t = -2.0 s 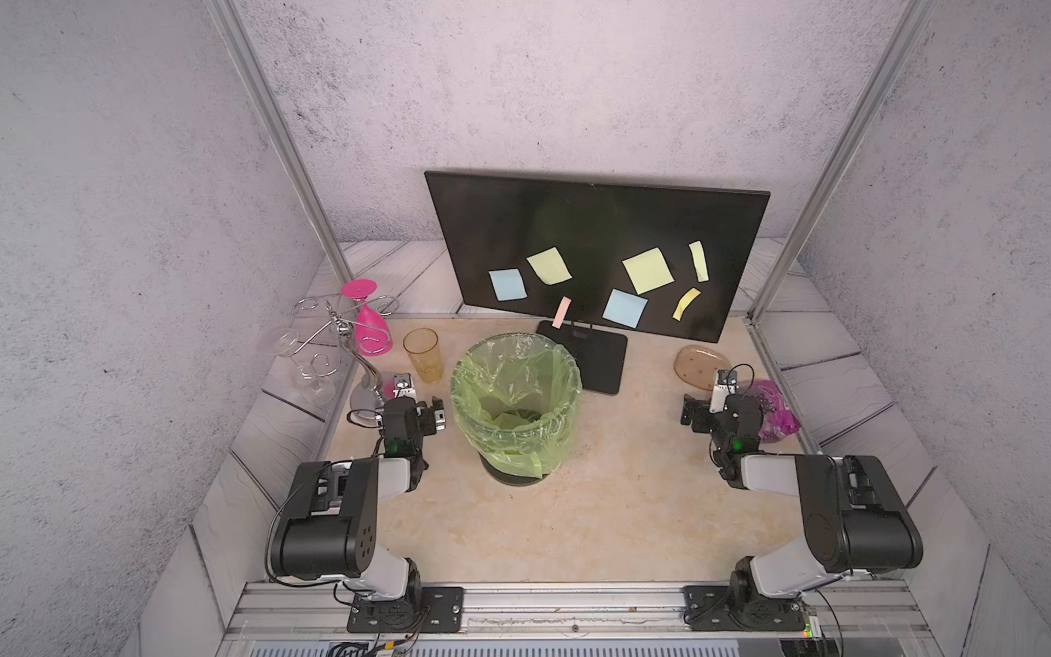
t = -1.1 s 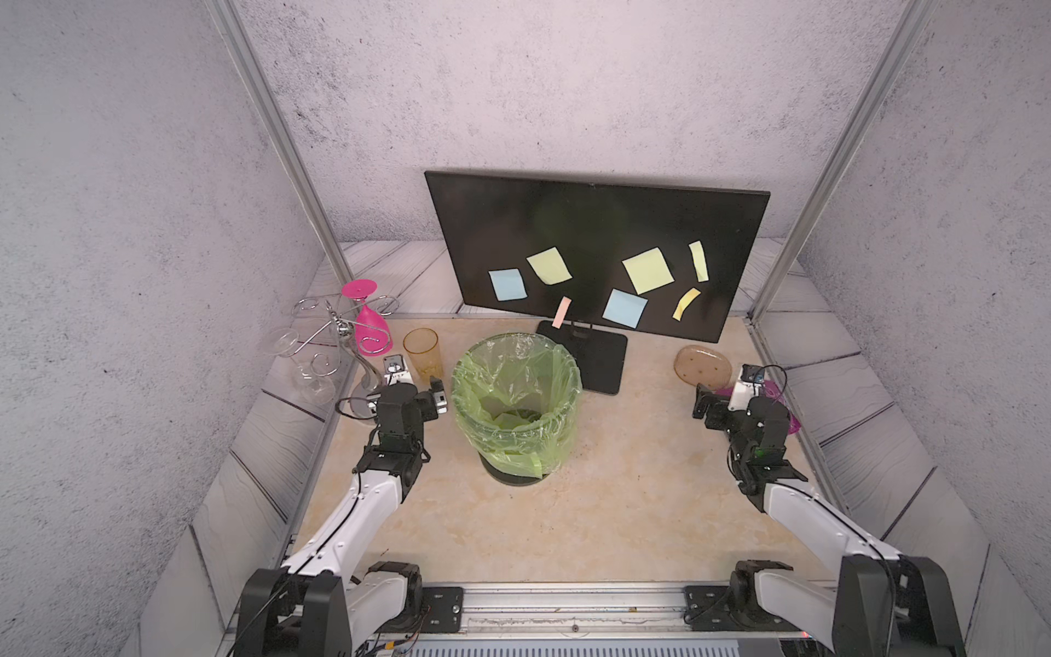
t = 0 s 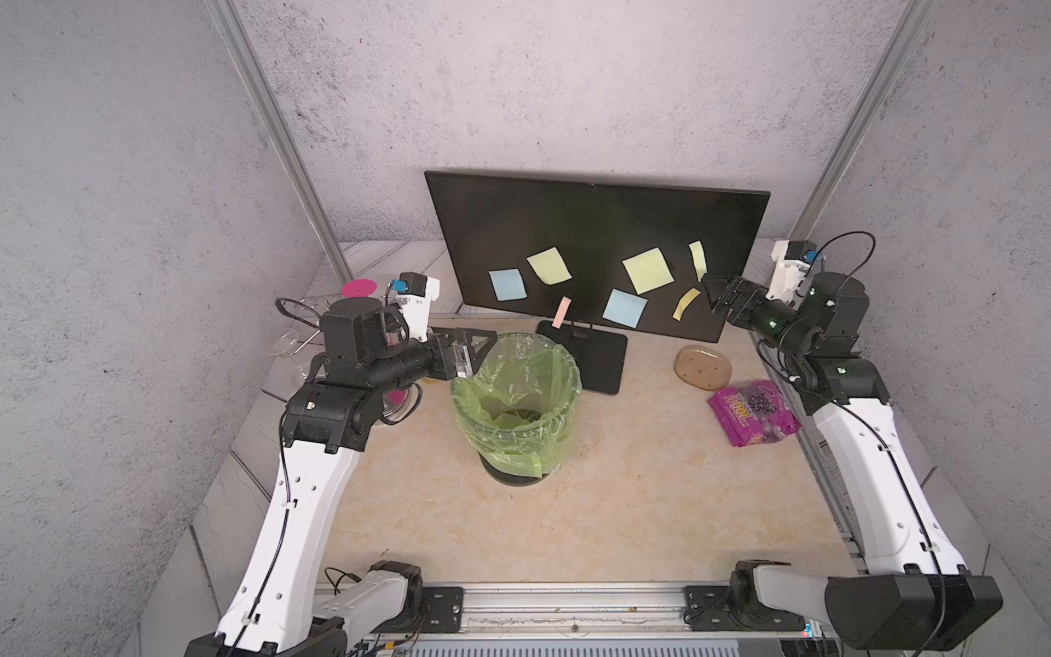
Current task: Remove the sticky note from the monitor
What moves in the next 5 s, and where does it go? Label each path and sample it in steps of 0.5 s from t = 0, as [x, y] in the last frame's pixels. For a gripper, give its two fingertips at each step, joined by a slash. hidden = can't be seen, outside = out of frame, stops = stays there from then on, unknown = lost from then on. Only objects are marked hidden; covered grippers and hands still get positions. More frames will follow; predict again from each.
pale green sticky strip: [698, 261] [698, 261] [698, 261] [665, 273] [583, 339] hidden hidden hidden hidden hidden hidden
right gripper: [706, 283]/[729, 274] [700, 269]/[716, 266] [698, 268]/[703, 264] [666, 284]/[670, 281] [590, 344]/[592, 340] [579, 365]/[587, 356] [634, 342]/[649, 329] [669, 319]/[684, 312] [671, 305]/[684, 302] stops

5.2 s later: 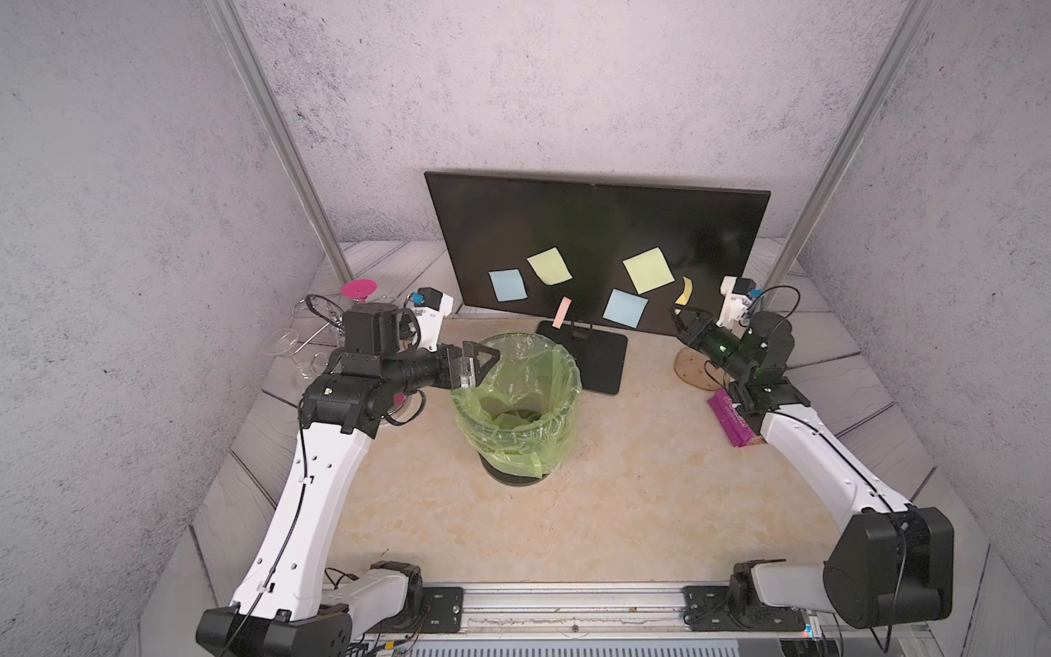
yellow sticky strip: [685, 292] [581, 349] [519, 383] hidden hidden hidden hidden hidden hidden hidden hidden
large yellow-green sticky note: [647, 271] [647, 271] [647, 271] [647, 271] [648, 270] [649, 268] [650, 266] [650, 266] [647, 265] [617, 273] [549, 329]
left gripper: [499, 353]/[470, 343] [486, 347]/[456, 338] [478, 342]/[448, 333] stops
right gripper: [673, 309]/[677, 306] [582, 358]/[585, 354] [531, 381]/[543, 370] [599, 330]/[621, 319] [636, 297]/[658, 288] [630, 290]/[651, 283] [627, 283]/[647, 279] [632, 278]/[642, 276] [634, 282]/[637, 279] [608, 297]/[611, 293] [554, 345]/[560, 338]

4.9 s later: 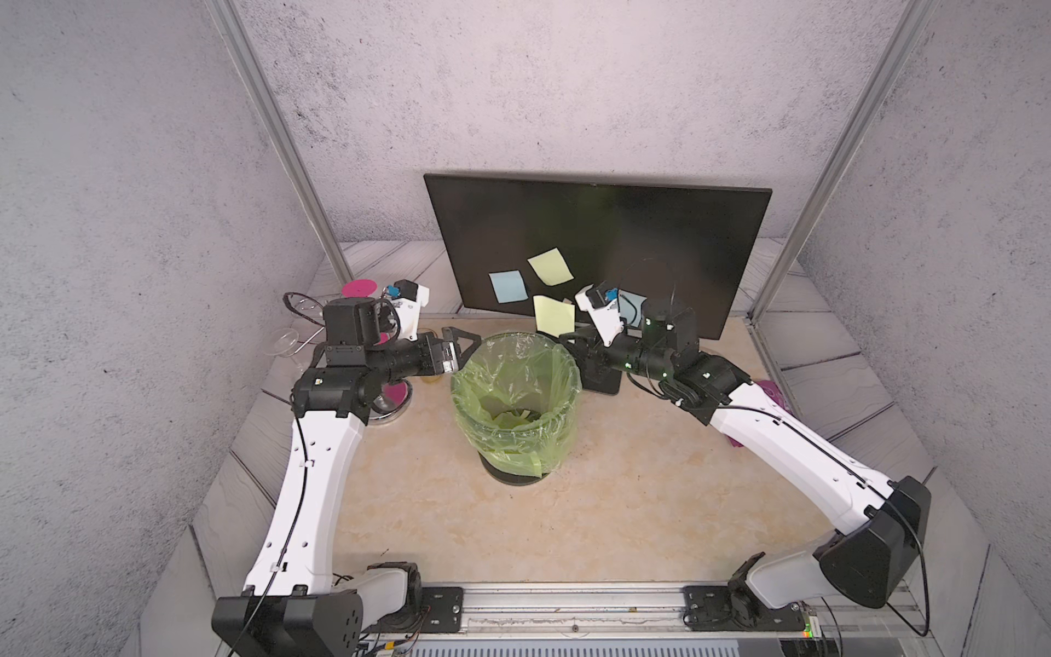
large yellow-green sticky note: [555, 315] [526, 382] [509, 422] stops
right gripper: [557, 340]/[560, 335] [543, 364]/[558, 352] [559, 363]/[582, 349] [620, 326]/[641, 319] [615, 316]/[635, 312] [613, 313]/[633, 309] [611, 310]/[631, 307] [614, 317]/[634, 314] stops

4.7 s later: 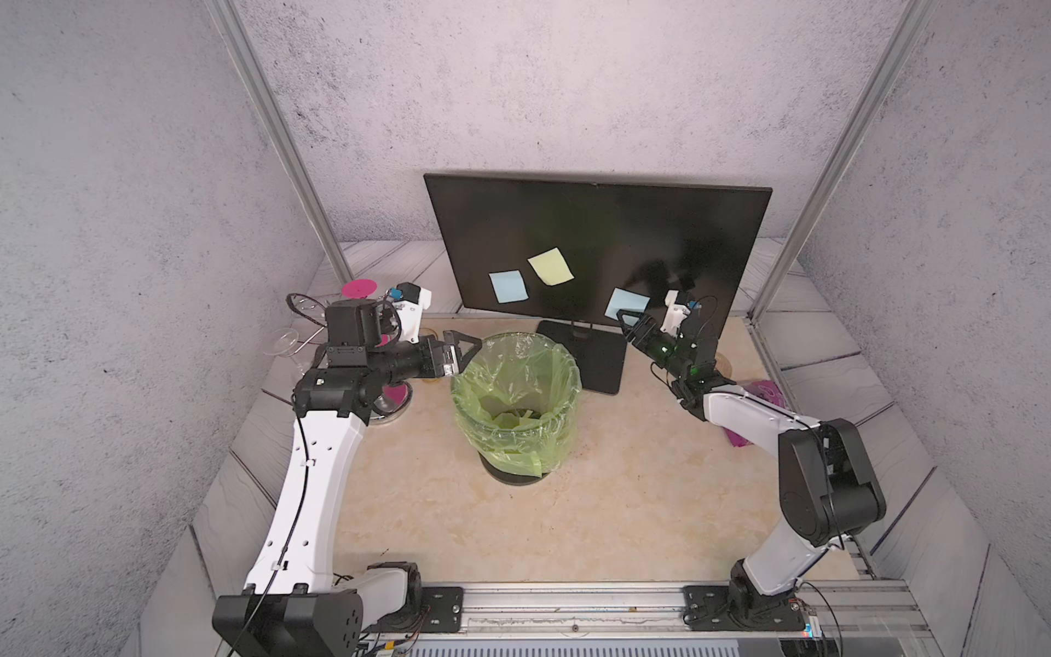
blue sticky note: [626, 307] [626, 307] [626, 307] [603, 321] [548, 356] [527, 393] [517, 424] stops
right gripper: [617, 312]/[634, 312] [621, 313]/[632, 311] [624, 313]/[630, 311] [606, 328]/[609, 324] [555, 363]/[559, 358] [565, 336]/[579, 330] [578, 300]/[603, 294] [566, 287]/[588, 283] [554, 278]/[576, 274] [553, 277]/[568, 273] [555, 277]/[561, 274]

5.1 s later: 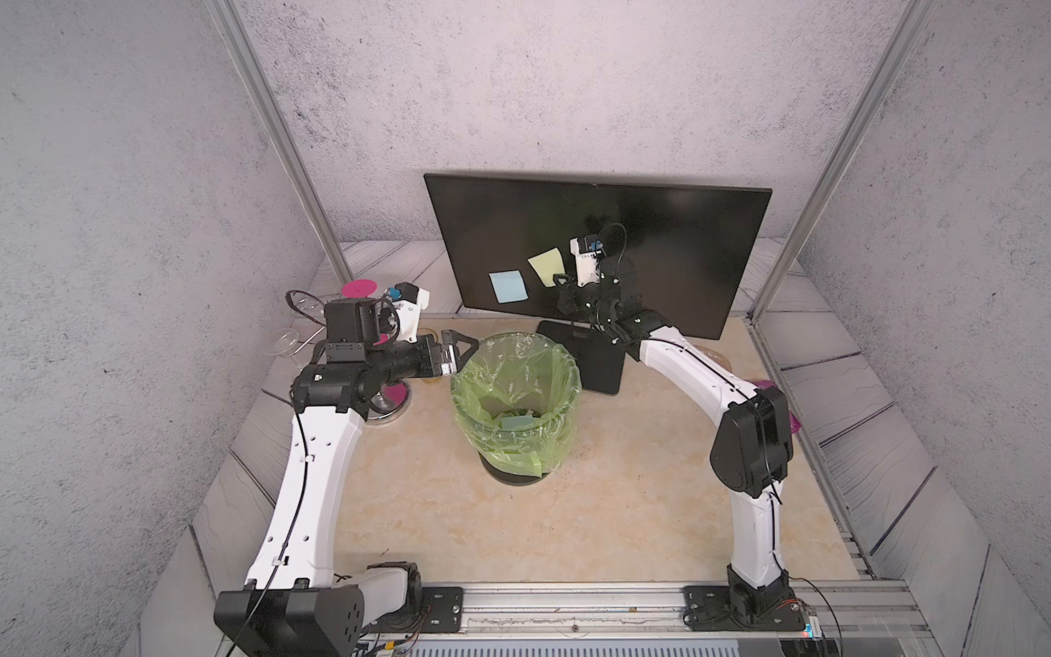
yellow-green sticky note: [549, 268] [536, 294] [525, 352] [520, 414] stops
left gripper: [479, 342]/[450, 330] [478, 339]/[450, 327] [478, 334]/[450, 323] [479, 327]/[452, 315] [482, 319]/[457, 306] [485, 312]/[461, 298] [487, 309]/[467, 293] [488, 309]/[473, 291] [499, 299]/[488, 290] [505, 293]/[499, 288] [503, 289]/[501, 285]
right gripper: [555, 278]/[560, 274] [544, 305]/[548, 302] [532, 345]/[542, 336] [532, 374]/[552, 358] [548, 361]/[570, 348] [565, 348]/[587, 339] stops

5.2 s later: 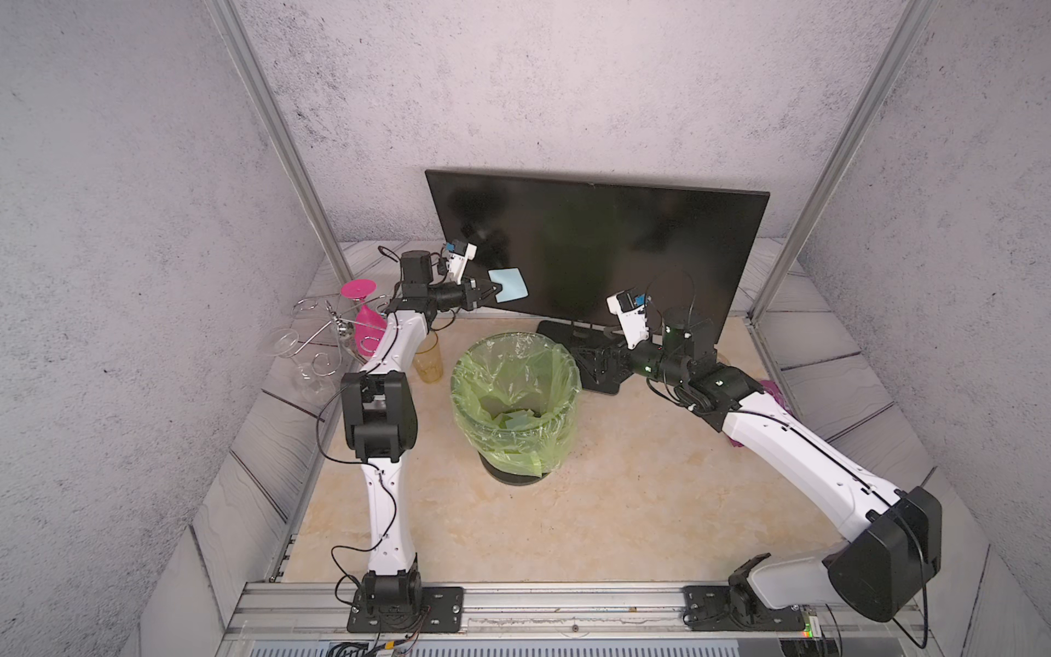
blue sticky note: [507, 284] [507, 286] [502, 287] [486, 293] [510, 367] [514, 422] stops
left gripper: [502, 287]/[501, 284] [501, 289]/[499, 286] [498, 291]/[496, 287] [481, 299]/[479, 296] [503, 365]/[499, 360] [516, 381]/[494, 363] stops
right gripper: [567, 347]/[590, 338] [567, 347]/[590, 338] [567, 347]/[590, 338] [582, 350]/[603, 341] [604, 372]/[626, 360] [591, 383]/[614, 372] [574, 373]/[595, 365] [561, 362]/[581, 356] [557, 355]/[576, 350] [554, 353]/[572, 348] [549, 348]/[567, 345]

